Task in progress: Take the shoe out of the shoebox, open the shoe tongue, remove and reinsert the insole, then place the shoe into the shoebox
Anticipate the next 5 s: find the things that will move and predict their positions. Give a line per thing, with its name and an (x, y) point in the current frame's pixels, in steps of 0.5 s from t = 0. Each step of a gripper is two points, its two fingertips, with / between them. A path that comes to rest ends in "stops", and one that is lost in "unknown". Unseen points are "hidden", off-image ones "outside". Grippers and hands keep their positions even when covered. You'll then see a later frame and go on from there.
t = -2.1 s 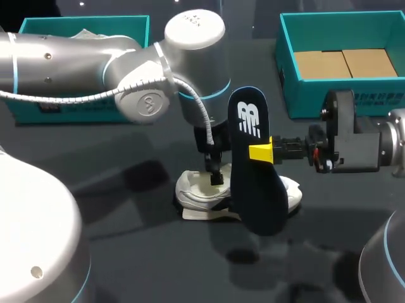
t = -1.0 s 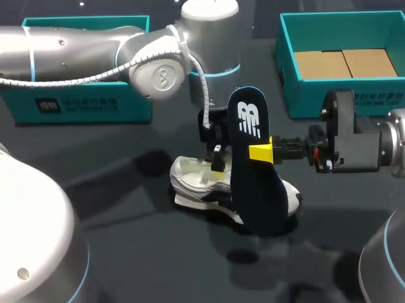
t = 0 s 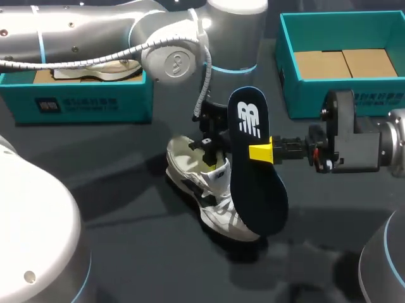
white sneaker: (214, 191) (213, 191) (206, 198) (207, 200) (211, 201) stops
robot's left gripper: (213, 171)/(212, 172) (218, 171)/(217, 171) (216, 179)/(214, 179) (219, 184)/(218, 184) (224, 185)/(222, 185) (242, 175)/(216, 174) (248, 144)/(212, 150) (249, 122)/(214, 135) (245, 108)/(215, 126) (240, 82)/(220, 108) (240, 71)/(229, 100)

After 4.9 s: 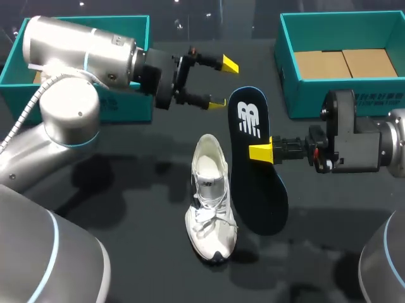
black and blue insole: (256, 163) (263, 158) (263, 136) (262, 115) (259, 98) (256, 92) (251, 90) (243, 91) (237, 92) (232, 94) (222, 96)
robot's left gripper: (237, 73)/(226, 103) (234, 67)/(224, 97) (223, 64)/(216, 95) (223, 64)/(216, 95) (223, 64)/(216, 95) (223, 65)/(216, 96) (229, 67)/(224, 99) (234, 79)/(231, 97) (236, 83)/(234, 96) (238, 89)/(238, 92) (233, 88)/(232, 90)
robot's right gripper: (248, 153)/(248, 152) (255, 146)/(255, 146) (262, 117)/(262, 116) (262, 94)/(262, 94) (252, 80)/(252, 80) (251, 70)/(251, 71) (245, 69)/(245, 70) (238, 69)/(238, 71) (232, 72)/(232, 73) (229, 74)/(229, 75) (234, 70)/(234, 82)

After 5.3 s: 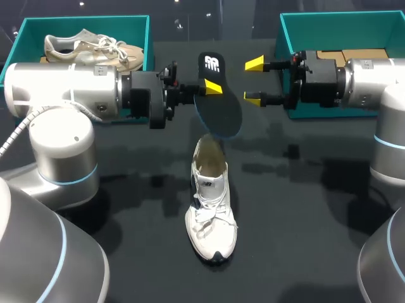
black and blue insole: (216, 98) (208, 109) (201, 102) (196, 91) (192, 81) (190, 83) (195, 95) (201, 106) (208, 114) (212, 118) (213, 119)
robot's left gripper: (220, 93)/(220, 95) (213, 104)/(213, 106) (203, 101)/(203, 104) (201, 96)/(201, 99) (196, 87)/(196, 89) (196, 87)/(196, 87) (201, 92)/(201, 91) (205, 101)/(206, 99) (211, 106)/(211, 105) (215, 109)/(215, 107) (216, 109)/(216, 107)
robot's right gripper: (245, 69)/(244, 94) (259, 74)/(256, 104) (259, 74)/(257, 104) (259, 74)/(257, 104) (260, 74)/(257, 104) (259, 75)/(257, 104) (259, 75)/(257, 104) (259, 75)/(257, 104) (259, 74)/(257, 104) (261, 69)/(264, 97) (251, 51)/(268, 81)

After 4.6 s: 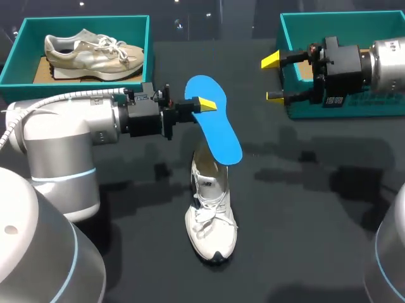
robot's right gripper: (261, 66)/(266, 94) (248, 48)/(267, 78) (226, 44)/(258, 67) (198, 44)/(239, 59) (177, 57)/(222, 63) (168, 67)/(213, 66) (174, 57)/(220, 58) (200, 48)/(245, 57) (226, 49)/(267, 67) (237, 54)/(271, 81) (237, 64)/(260, 96)

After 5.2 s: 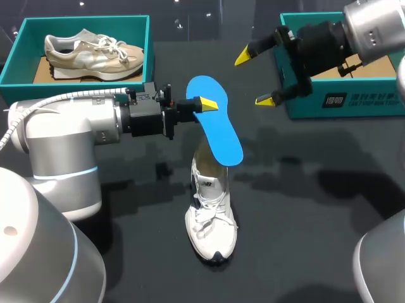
black and blue insole: (214, 119) (214, 119) (209, 115) (204, 108) (200, 94) (197, 77) (195, 62) (195, 62) (194, 61) (193, 59) (194, 71)
robot's left gripper: (217, 109)/(217, 107) (217, 109)/(217, 107) (214, 108)/(215, 106) (208, 100)/(208, 99) (204, 91)/(205, 90) (203, 77)/(203, 78) (201, 66)/(201, 66) (201, 66)/(202, 66) (201, 70)/(201, 71) (199, 69)/(199, 71) (199, 72)/(199, 75)
robot's right gripper: (236, 66)/(254, 100) (238, 69)/(247, 106) (242, 73)/(246, 107) stops

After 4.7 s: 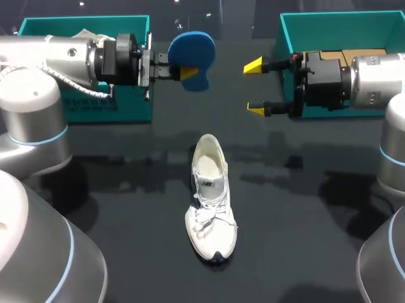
black and blue insole: (192, 58) (194, 79) (197, 90) (203, 88) (208, 86) (212, 85) (215, 84) (217, 83) (224, 81) (227, 83) (229, 85)
robot's left gripper: (198, 67)/(198, 69) (200, 81)/(199, 84) (202, 87)/(202, 90) (203, 83)/(203, 85) (213, 86)/(213, 87) (217, 80)/(217, 82) (219, 80)/(219, 81) (220, 81)/(220, 82) (199, 84)/(198, 105) (185, 78)/(178, 114) (175, 85)/(162, 123)
robot's right gripper: (243, 72)/(247, 104) (244, 72)/(247, 104) (243, 72)/(247, 104) (238, 75)/(243, 106) (224, 80)/(230, 102) (216, 89)/(219, 98) (212, 90)/(213, 95) (212, 94)/(212, 95) (221, 91)/(221, 93) (225, 93)/(226, 94) (230, 99)/(230, 100)

